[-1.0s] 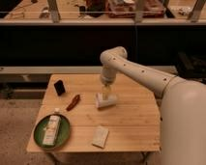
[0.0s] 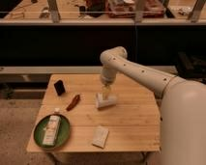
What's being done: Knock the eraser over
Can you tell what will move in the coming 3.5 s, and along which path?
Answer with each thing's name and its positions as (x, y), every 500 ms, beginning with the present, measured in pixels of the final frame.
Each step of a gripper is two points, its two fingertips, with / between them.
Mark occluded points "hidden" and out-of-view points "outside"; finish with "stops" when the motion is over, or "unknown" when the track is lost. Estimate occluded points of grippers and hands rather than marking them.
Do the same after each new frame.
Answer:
black eraser: (60, 88) (60, 88) (60, 88) (60, 88) (60, 88) (60, 89) (61, 91) (63, 92)
robot's right gripper: (104, 98)/(100, 81) (104, 98)/(100, 81) (92, 89)/(91, 82) (79, 85)/(78, 80) (66, 84)/(64, 79) (62, 84)/(61, 79) (60, 86)/(58, 81) (62, 89)/(60, 83)

